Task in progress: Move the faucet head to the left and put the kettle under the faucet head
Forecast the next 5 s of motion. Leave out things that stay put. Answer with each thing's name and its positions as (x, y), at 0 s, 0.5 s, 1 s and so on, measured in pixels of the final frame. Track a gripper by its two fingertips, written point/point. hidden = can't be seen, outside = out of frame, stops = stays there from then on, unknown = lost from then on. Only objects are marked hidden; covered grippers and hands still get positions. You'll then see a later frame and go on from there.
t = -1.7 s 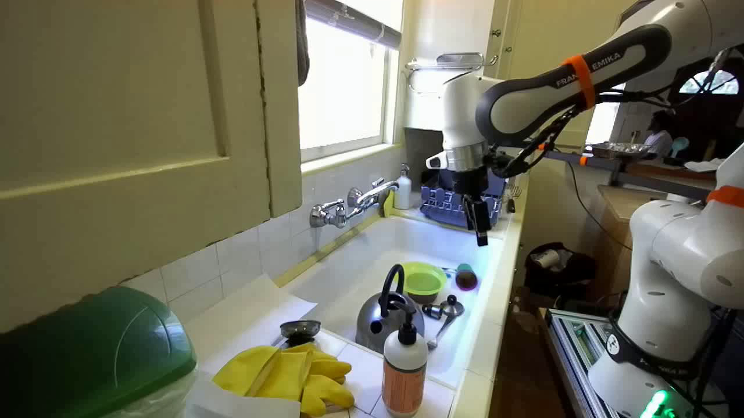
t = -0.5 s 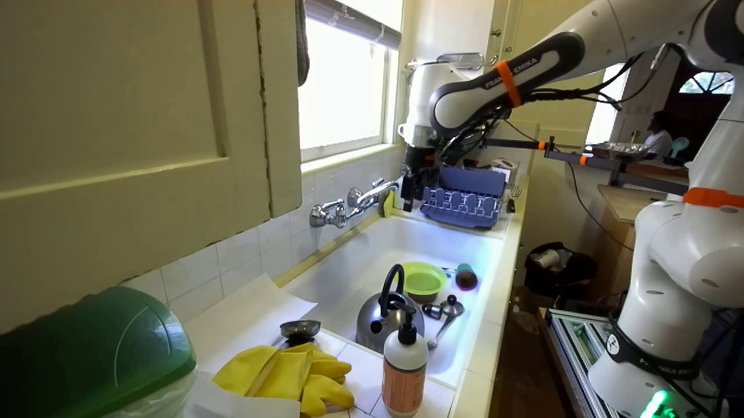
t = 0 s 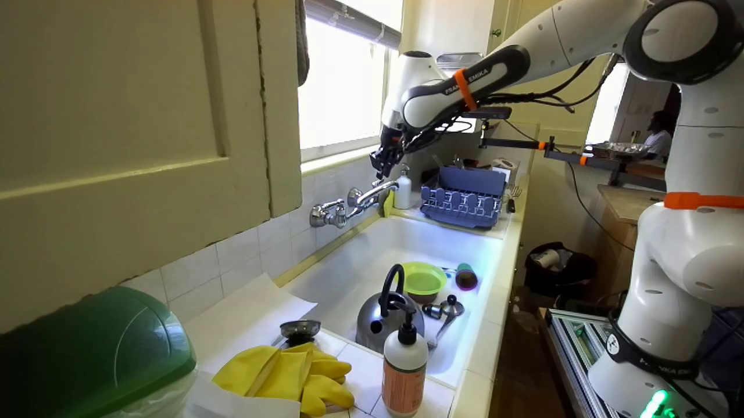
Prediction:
gripper: (386, 175)/(379, 178) (389, 172)/(389, 173) (393, 180)/(392, 180) (395, 183)/(395, 183) (401, 188)/(401, 188) (399, 197)/(399, 197) (396, 202)/(396, 202) (391, 207)/(391, 207) (390, 210)/(390, 210) (411, 216)/(410, 216) (426, 216)/(426, 225)

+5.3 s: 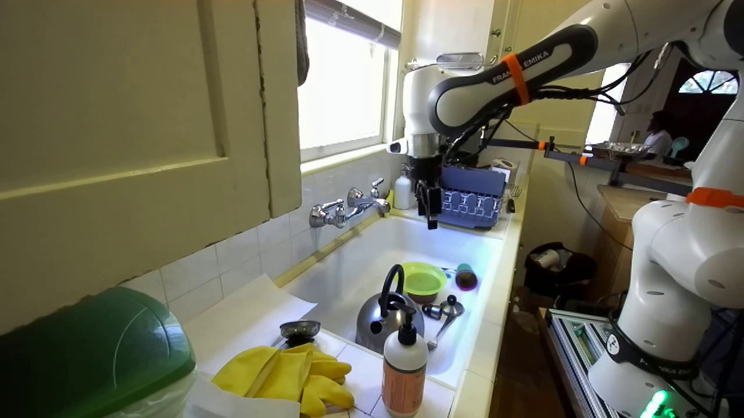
gripper: (423, 216)/(433, 228) (422, 220)/(438, 232) (411, 224)/(429, 237) (389, 242)/(409, 258) (382, 263)/(403, 277) (385, 267)/(405, 278) (385, 269)/(403, 278) (389, 272)/(397, 276) (390, 272)/(396, 276) (392, 269)/(397, 272) (390, 264)/(395, 268)

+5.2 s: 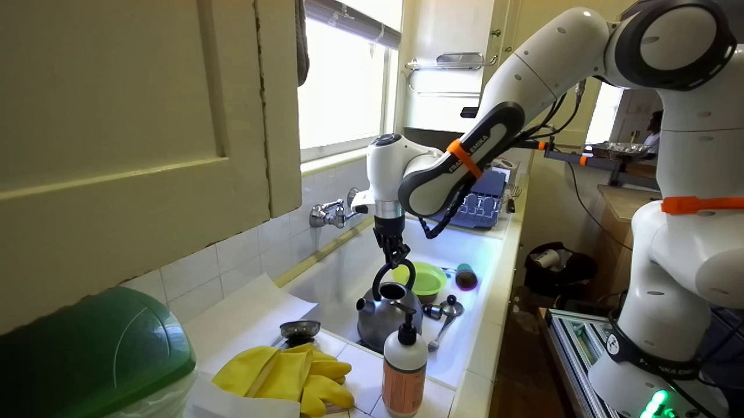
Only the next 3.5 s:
gripper: (390, 263)/(394, 267) (389, 261)/(392, 265) (387, 258)/(391, 262) (386, 256)/(389, 261) (386, 256)/(389, 260) (380, 247)/(390, 261) (372, 258)/(389, 275) (393, 233)/(406, 247)

